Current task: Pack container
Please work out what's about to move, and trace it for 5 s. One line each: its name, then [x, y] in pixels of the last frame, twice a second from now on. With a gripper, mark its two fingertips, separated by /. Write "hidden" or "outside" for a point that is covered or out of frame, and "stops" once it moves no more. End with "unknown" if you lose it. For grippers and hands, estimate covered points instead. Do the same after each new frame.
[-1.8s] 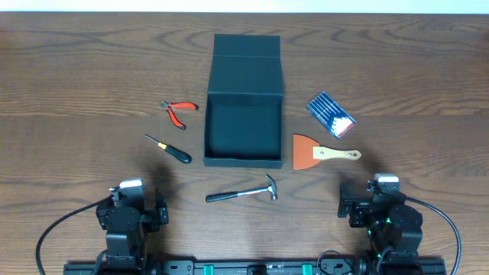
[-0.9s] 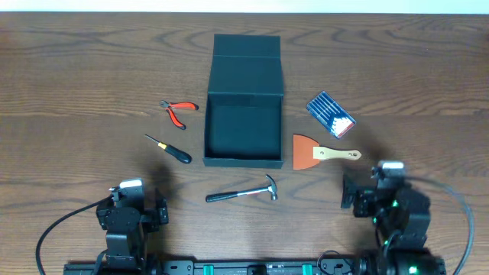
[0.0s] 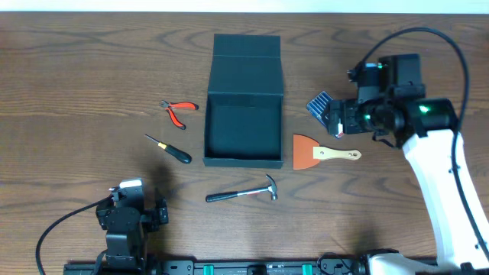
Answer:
orange scraper with wooden handle: [323, 153] [323, 153] [323, 153] [323, 153] [323, 153] [319, 156] [317, 157] [317, 157] [317, 150] [313, 147] [304, 132]
robot's right gripper: [322, 117]/[360, 113] [321, 135]/[357, 128] [314, 156]/[344, 141] [326, 149]/[352, 131] [323, 153]/[349, 132] [320, 152]/[347, 132] [310, 168]/[335, 151] [318, 169]/[342, 148] [322, 168]/[341, 151] [329, 160]/[331, 159] [311, 161]/[313, 160]

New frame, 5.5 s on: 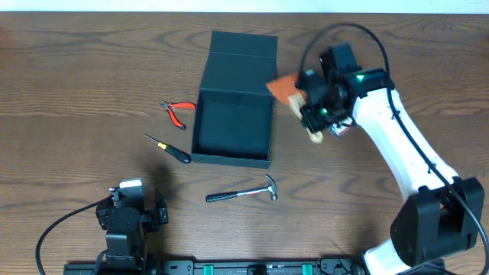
orange scraper with wooden handle: [295, 103] [268, 106] [241, 109] [236, 115] [236, 122] [238, 127] stops
robot's right gripper: [302, 119]/[305, 118] [258, 109]/[260, 107] [251, 123]/[253, 121] [242, 127]/[244, 124] [252, 135]/[253, 133] [245, 146]/[266, 121] [239, 137]/[262, 111] [307, 91]/[345, 65] [328, 113]/[356, 92] [323, 116]/[348, 96] [325, 108]/[352, 87]

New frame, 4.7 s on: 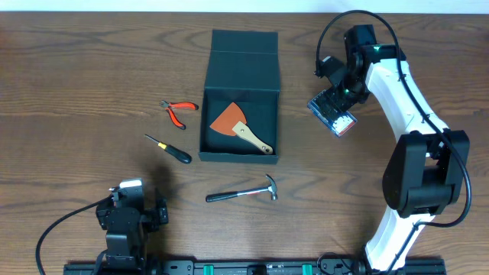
blue precision screwdriver set: [332, 113] [332, 113] [332, 113] [332, 113] [331, 111] [322, 100] [288, 95] [257, 94] [242, 112] [242, 119] [241, 121]
robot's right gripper: [324, 112]/[350, 92] [324, 113]/[350, 92] [321, 121]/[346, 102] [325, 121]/[341, 109] [324, 122]/[341, 110] [322, 105]/[339, 93] [300, 91]/[317, 76] [244, 108]/[254, 87] [241, 122]/[248, 101] [242, 130]/[249, 110] [240, 131]/[247, 110]

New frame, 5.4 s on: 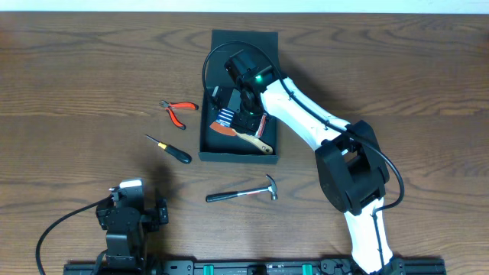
robot's right gripper: [239, 129]/[246, 109] [239, 129]/[246, 109] [237, 134]/[248, 104] [239, 124]/[253, 90] [255, 190]/[254, 149] [250, 210]/[249, 172] [254, 214]/[259, 179] [253, 212]/[260, 178] [259, 207]/[265, 174] [255, 212]/[257, 180] [255, 209]/[256, 188]

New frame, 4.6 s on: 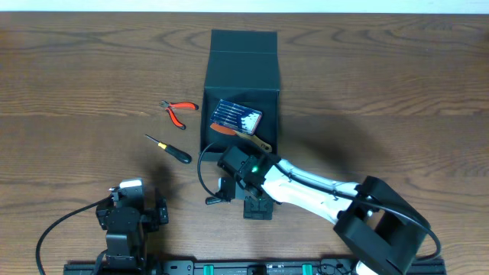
small claw hammer: [243, 194] [244, 202] [242, 197] [242, 194] [224, 176] [214, 151] [220, 143] [225, 134] [231, 125] [232, 124] [238, 123]
robot's right gripper: [255, 214]/[256, 183] [255, 204]/[256, 193] [255, 199]/[255, 198] [255, 198]/[255, 197] [238, 180]/[238, 178] [223, 145]/[225, 140] [241, 121]/[249, 113] [234, 128]/[249, 112] [227, 129]/[243, 111] [233, 121]/[240, 115] [238, 122]/[239, 122]

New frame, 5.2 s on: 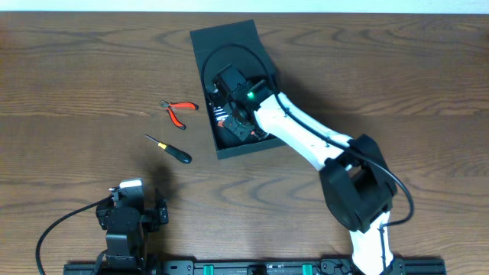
orange scraper with wooden handle: [246, 121] [246, 121] [246, 121] [246, 121] hidden hidden [247, 131] stops
small claw hammer: [241, 123] [246, 116] [244, 121] [242, 128] [241, 137] stops
dark box with open lid: [240, 90] [240, 90] [240, 90] [240, 93] [241, 100] stops
robot's right gripper: [242, 123]/[242, 122] [248, 114]/[248, 113] [247, 120]/[248, 120] [242, 137]/[246, 125] [228, 154]/[241, 121] [231, 140]/[252, 107] [258, 140]/[290, 104] [313, 193]/[352, 165] [322, 204]/[361, 176] [326, 214]/[363, 186] [327, 217]/[364, 189]

